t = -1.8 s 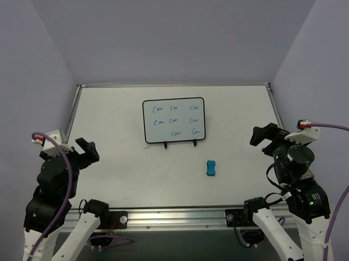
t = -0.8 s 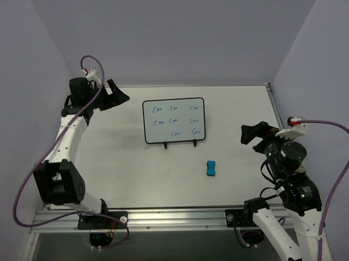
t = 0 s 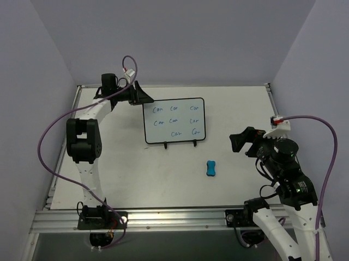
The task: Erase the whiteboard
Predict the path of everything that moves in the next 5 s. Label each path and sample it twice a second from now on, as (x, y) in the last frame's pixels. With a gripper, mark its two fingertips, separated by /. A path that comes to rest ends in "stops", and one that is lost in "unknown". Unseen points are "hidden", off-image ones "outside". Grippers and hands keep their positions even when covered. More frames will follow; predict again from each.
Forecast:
blue bone-shaped eraser: (211, 167) (211, 167) (211, 167) (211, 167) (211, 167) (211, 167) (211, 167) (211, 167) (208, 163) (199, 149) (179, 113)
left gripper: (137, 82)/(154, 101) (136, 84)/(152, 103) (145, 98)/(153, 107) (151, 106)/(154, 109) (149, 107)/(151, 110) stops
right gripper: (235, 151)/(247, 155) (235, 151)/(247, 155) (235, 152)/(247, 156) (234, 153)/(246, 156) (221, 154)/(232, 157) (207, 161)/(220, 163) (204, 165)/(218, 167) (205, 168)/(216, 169) (203, 164)/(212, 165) (196, 149)/(204, 151) (177, 115)/(183, 115)

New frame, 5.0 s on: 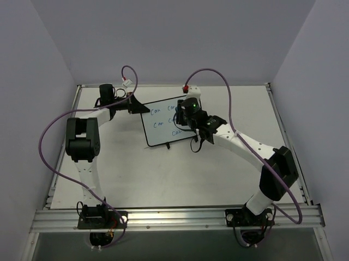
right gripper: (177, 114)/(183, 115) (152, 112)/(159, 113) (142, 110)/(149, 111) (145, 107)/(152, 109) (151, 104)/(157, 106) (160, 101)/(166, 103) (152, 108)/(159, 110) (157, 112)/(163, 114) (176, 105)/(183, 107) (181, 103)/(188, 106) (189, 103)/(196, 106)

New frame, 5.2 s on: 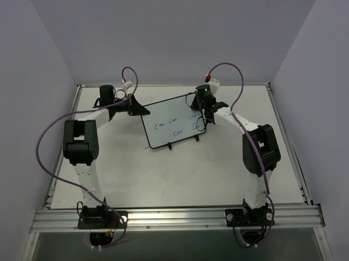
right gripper: (193, 103)/(199, 105) (155, 123)/(161, 124) (151, 126)/(158, 127) (178, 116)/(184, 117) (166, 121)/(173, 123) (149, 130)/(156, 131) (179, 117)/(186, 119) (171, 113)/(178, 114) (186, 113)/(192, 115) (191, 116)/(197, 119) (184, 115)/(191, 118)

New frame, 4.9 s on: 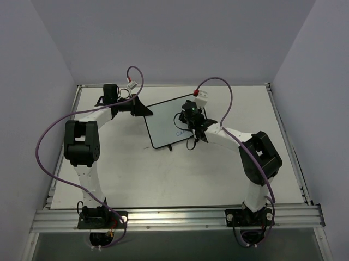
blue bone-shaped eraser: hidden hidden hidden hidden hidden (203, 126) (192, 127) (197, 124) (190, 129) (171, 134) (173, 133)
right gripper: (181, 114)/(187, 117) (199, 118)/(205, 121) (196, 106)/(202, 109) (164, 102)/(171, 104) (186, 105)/(193, 108) (197, 121)/(204, 124) (189, 125)/(195, 128) (194, 123)/(201, 126) (187, 128)/(193, 130) (168, 134)/(175, 135) (170, 132)/(177, 134)

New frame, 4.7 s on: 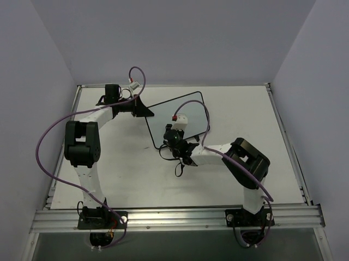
blue bone-shaped eraser: (169, 134) (176, 132) (182, 130) (189, 131) (182, 134) hidden hidden (188, 113) hidden (241, 132) (241, 140)
right gripper: (166, 134)/(172, 135) (172, 131)/(179, 134) (179, 129)/(185, 132) (186, 130)/(192, 133) (177, 134)/(184, 136) (152, 144)/(159, 145) (161, 129)/(169, 129) (207, 116)/(215, 118) (239, 123)/(247, 125) (237, 130)/(246, 132) (232, 137)/(247, 141)

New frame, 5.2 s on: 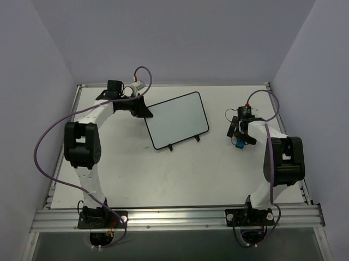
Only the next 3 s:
left gripper: (151, 113)/(153, 116) (145, 98)/(154, 118) (136, 83)/(143, 101) (97, 102)/(108, 107) (75, 135)/(89, 136) (88, 134)/(97, 140) (89, 134)/(99, 140)
right gripper: (228, 135)/(254, 143) (231, 131)/(254, 138) (231, 128)/(254, 133) (234, 128)/(253, 133) (249, 140)/(261, 146) (254, 147)/(266, 155) (251, 146)/(263, 153)

